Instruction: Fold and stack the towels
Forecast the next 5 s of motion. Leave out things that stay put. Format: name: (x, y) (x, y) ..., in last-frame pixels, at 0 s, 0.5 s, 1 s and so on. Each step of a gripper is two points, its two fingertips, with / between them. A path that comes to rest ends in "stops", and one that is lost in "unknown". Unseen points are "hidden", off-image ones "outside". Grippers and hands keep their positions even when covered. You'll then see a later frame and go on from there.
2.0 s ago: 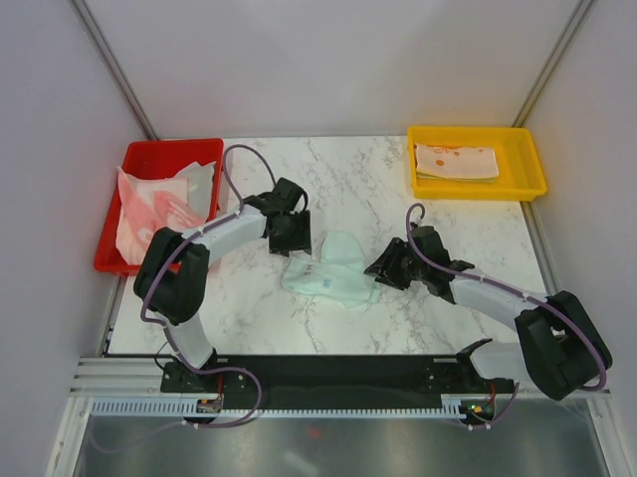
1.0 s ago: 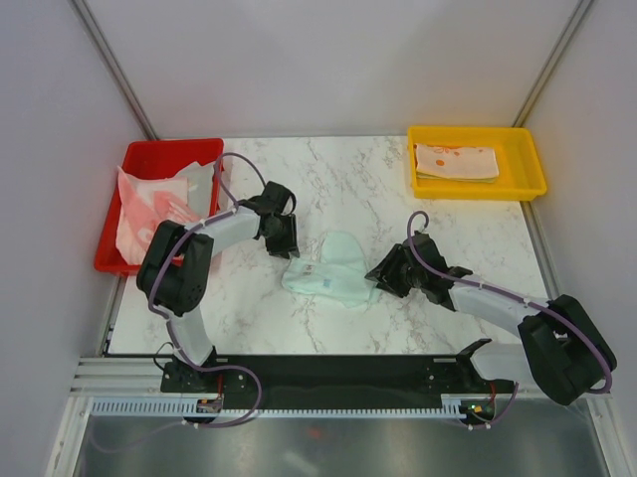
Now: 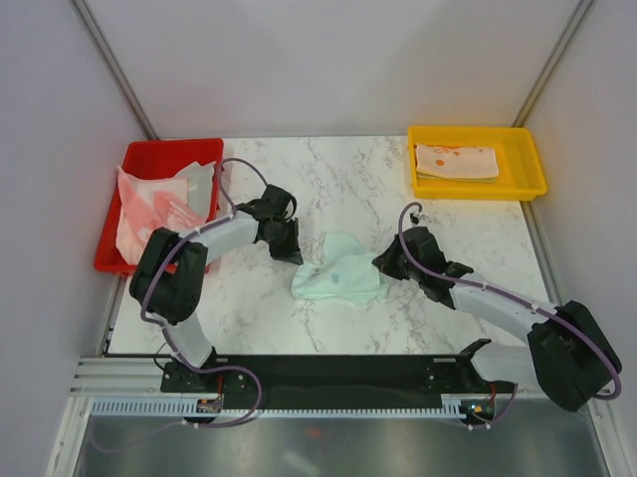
mint green towel: (340, 273) (350, 274) (356, 275) (360, 275) (361, 268) (375, 238) (387, 248) (340, 247) (340, 213) (341, 218) (341, 236)
robot's left gripper: (302, 262)/(302, 262) (312, 266)/(312, 266) (317, 272)/(326, 270) (324, 272)/(326, 272) (321, 269)/(321, 269) (328, 211)/(328, 211) (324, 205)/(324, 205) (293, 162)/(293, 162) (302, 134)/(302, 134) (301, 155)/(301, 155) (304, 186)/(304, 186)
robot's right gripper: (375, 262)/(375, 262) (390, 264)/(390, 264) (397, 262)/(397, 262) (397, 262)/(397, 262) (396, 261)/(396, 261) (421, 201)/(421, 201) (460, 182)/(460, 182) (382, 160)/(382, 160) (376, 131)/(376, 131) (372, 153)/(372, 153) (382, 189)/(382, 189)

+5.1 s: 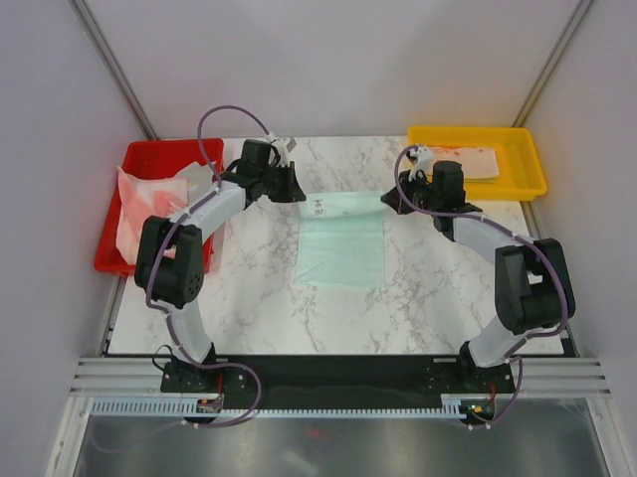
mint green towel: (341, 241) (340, 246) (341, 248) (341, 249) (342, 251) stops
robot's left gripper: (304, 197)/(304, 197) (301, 210)/(301, 210) (303, 230)/(303, 230) (300, 228)/(300, 228) (300, 251)/(300, 251) (297, 247)/(297, 247) (297, 258)/(297, 258) (284, 250)/(298, 251) (294, 251)/(308, 252) (297, 260)/(310, 261) (292, 277)/(298, 278)
robot's right gripper: (384, 197)/(384, 197) (379, 224)/(379, 224) (383, 234)/(383, 234) (383, 239)/(383, 239) (383, 263)/(383, 263) (380, 263)/(380, 263) (379, 277)/(379, 277) (381, 269)/(386, 269) (370, 264)/(378, 264) (368, 271)/(375, 271) (374, 281)/(380, 280)

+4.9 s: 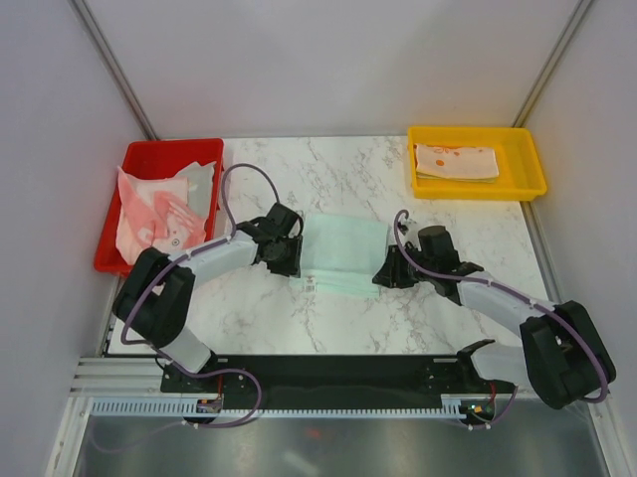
mint green towel: (341, 255) (341, 258) (340, 260) (340, 260) (340, 260) (340, 260) (340, 260) (340, 260) (339, 257) (342, 247) (350, 224)
robot's left gripper: (293, 274)/(299, 275) (295, 278)/(301, 278) (277, 271)/(288, 270) (290, 227)/(302, 225) (301, 215)/(310, 214) (303, 219)/(312, 218) (305, 220)/(311, 220) (310, 219)/(310, 219) (311, 206)/(311, 206) (304, 211)/(304, 211) (310, 226)/(310, 226)
robot's right gripper: (373, 280)/(379, 279) (374, 279)/(381, 278) (370, 283)/(376, 282) (380, 253)/(388, 253) (384, 236)/(391, 238) (380, 231)/(386, 232) (379, 227)/(384, 228) (384, 225)/(384, 225) (380, 223)/(380, 223) (386, 214)/(386, 214) (402, 224)/(402, 224)

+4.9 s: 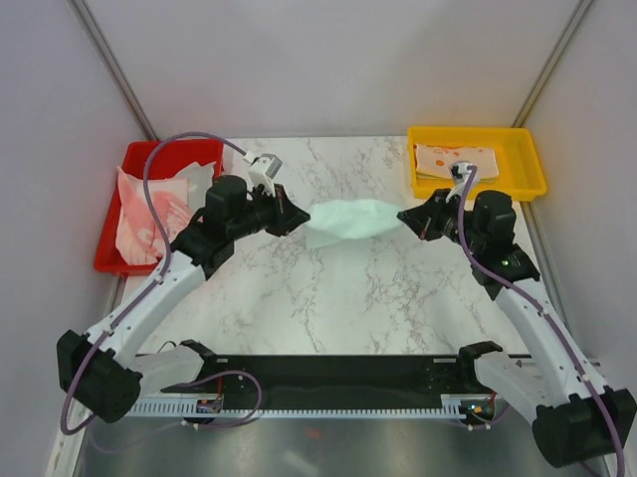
mint green towel: (350, 221) (348, 233) (345, 245) (350, 234) (351, 229) (351, 233) (353, 242) stops
robot's left gripper: (308, 215)/(308, 215) (308, 226)/(308, 226) (304, 209)/(304, 209) (294, 193)/(307, 190) (330, 247)/(331, 247) (326, 264)/(327, 264) (318, 267)/(321, 268) (302, 185)/(316, 184) (309, 202)/(321, 204) (315, 199)/(324, 202) (321, 200)/(321, 200)
robot's right gripper: (400, 214)/(400, 214) (402, 214)/(402, 214) (378, 211)/(378, 211) (386, 186)/(400, 190) (385, 226)/(389, 227) (376, 251)/(379, 252) (379, 260)/(383, 261) (384, 203)/(401, 203) (386, 212)/(401, 210) (385, 213)/(397, 209) (393, 211)/(393, 211)

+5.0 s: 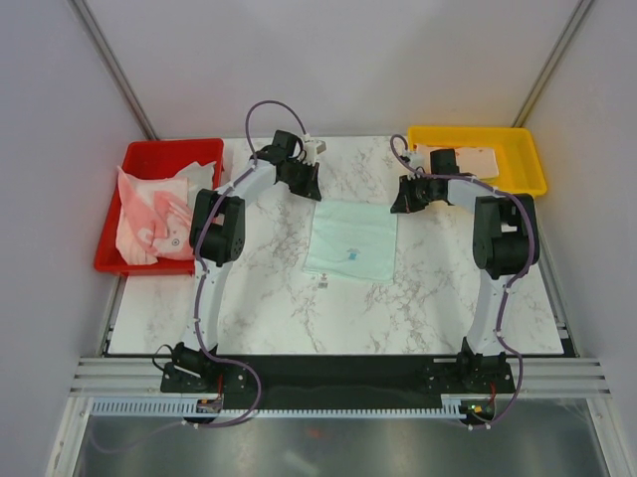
mint green towel: (353, 241) (353, 238) (353, 242) (352, 247) (352, 252) (352, 255) (352, 256) (351, 257) stops
robot's left gripper: (321, 199)/(321, 199) (316, 194)/(316, 194) (315, 194)/(315, 194) (314, 216)/(314, 216) (310, 243)/(310, 243) (307, 248)/(307, 248) (302, 253)/(308, 254) (318, 246)/(328, 247) (307, 270)/(318, 271) (311, 248)/(323, 247) (304, 255)/(316, 254)
robot's right gripper: (393, 210)/(393, 210) (394, 203)/(394, 203) (395, 200)/(395, 200) (394, 219)/(394, 219) (390, 249)/(390, 249) (394, 262)/(394, 262) (394, 267)/(403, 268) (384, 258)/(391, 259) (384, 262)/(398, 265) (382, 263)/(399, 265) (374, 262)/(383, 263)

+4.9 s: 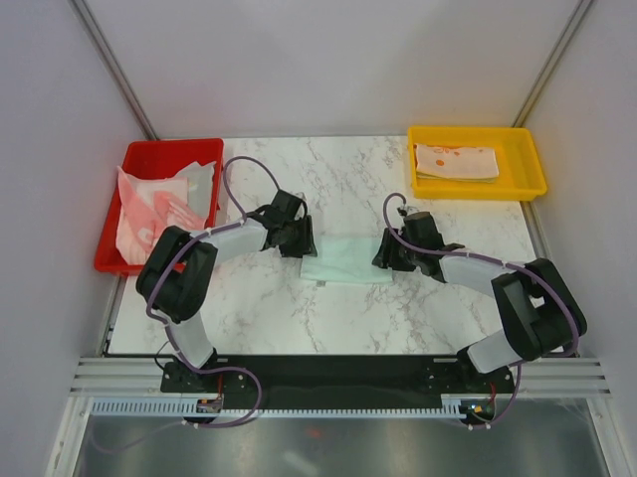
mint green towel: (347, 259) (345, 244) (370, 197) (407, 159) (436, 149) (457, 147) (460, 150) (462, 152) (461, 153) stops
robot's left gripper: (304, 255)/(316, 254) (288, 245)/(302, 243) (269, 222)/(288, 219) (273, 236)/(292, 235) (274, 239)/(294, 238) (275, 239)/(295, 238) (275, 240)/(295, 239) (277, 239)/(297, 238) (278, 240)/(298, 239) (278, 240)/(298, 239) (276, 232)/(296, 230)
robot's right gripper: (373, 262)/(386, 264) (377, 251)/(377, 251) (396, 180)/(396, 180) (437, 152)/(437, 152) (464, 139)/(464, 139) (487, 140)/(487, 140) (481, 145)/(499, 152) (466, 132)/(487, 133) (434, 163)/(451, 163) (435, 169)/(452, 169) (434, 154)/(442, 154)

